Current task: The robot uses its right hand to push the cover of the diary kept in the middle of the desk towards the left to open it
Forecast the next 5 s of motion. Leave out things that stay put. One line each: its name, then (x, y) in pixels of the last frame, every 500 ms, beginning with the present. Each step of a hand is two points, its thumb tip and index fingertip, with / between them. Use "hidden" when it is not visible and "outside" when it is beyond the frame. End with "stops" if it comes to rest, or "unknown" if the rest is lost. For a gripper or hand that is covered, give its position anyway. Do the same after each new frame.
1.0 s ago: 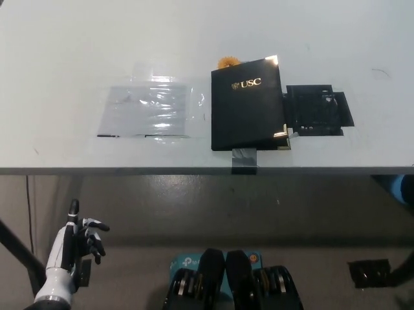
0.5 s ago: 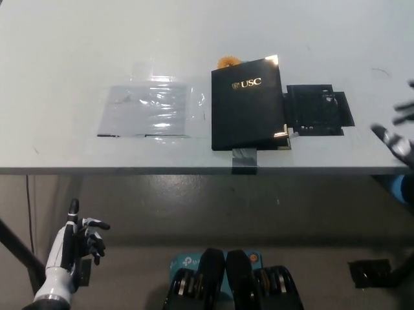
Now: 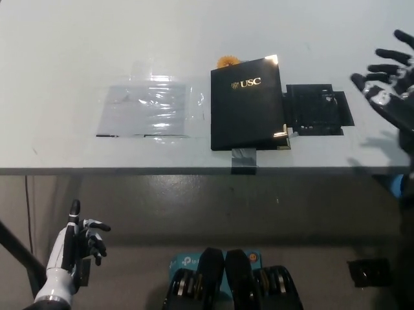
black USC diary: (248, 105) (248, 105) (248, 105) (248, 105) (247, 105) (245, 103) (238, 103) (222, 103) (212, 103) stops
left robot hand: (76, 201)/(110, 229) (79, 201)/(112, 231) (84, 197)/(117, 227) (89, 197)/(121, 228) (92, 198)/(122, 230) (95, 198)/(125, 229) (99, 197)/(129, 228) (101, 197)/(130, 227) (108, 192)/(136, 223) (114, 188)/(140, 222) (114, 191)/(140, 225)
right robot hand: (353, 76)/(395, 32) (338, 92)/(374, 96) (314, 111)/(327, 104) (302, 120)/(317, 121) (277, 113)/(296, 119) (242, 105)/(268, 116) (215, 121)/(247, 116) (188, 148)/(222, 111) (179, 171)/(196, 117) (182, 175)/(176, 113) (187, 155)/(181, 90)

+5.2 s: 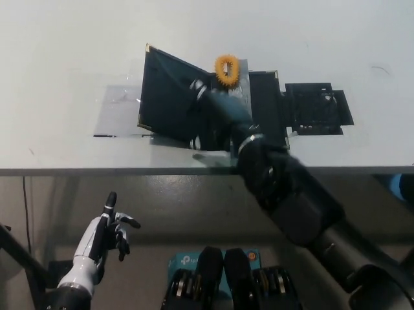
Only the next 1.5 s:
left robot hand: (113, 192)/(140, 227) (112, 201)/(139, 233) (109, 206)/(136, 238) (97, 208)/(125, 241)
right robot hand: (190, 144)/(188, 79) (223, 112)/(244, 48) (302, 108)/(340, 59) outside

